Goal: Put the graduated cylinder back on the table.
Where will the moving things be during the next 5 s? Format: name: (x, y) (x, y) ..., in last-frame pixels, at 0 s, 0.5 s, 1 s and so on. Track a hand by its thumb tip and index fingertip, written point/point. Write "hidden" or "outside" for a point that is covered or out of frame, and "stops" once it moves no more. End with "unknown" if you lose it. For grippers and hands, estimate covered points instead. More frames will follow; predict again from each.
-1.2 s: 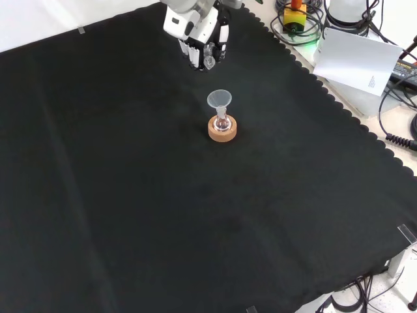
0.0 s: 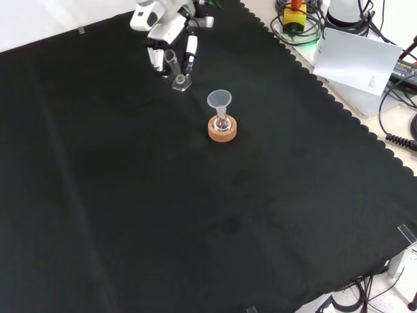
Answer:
clear graduated cylinder: (176, 70) (164, 80) (153, 90) (145, 97) (141, 99) (142, 101) (143, 103) (143, 104) (141, 104) (138, 105) (136, 106)
five-fingered robot hand: (185, 72)/(168, 77) (173, 82)/(157, 87) (161, 93)/(145, 97) (153, 101)/(138, 104) (149, 104)/(134, 107) (151, 106)/(135, 110) (152, 108)/(136, 113) (152, 111)/(136, 115) (153, 109)/(131, 115) (156, 106)/(122, 111) (153, 95)/(110, 97)

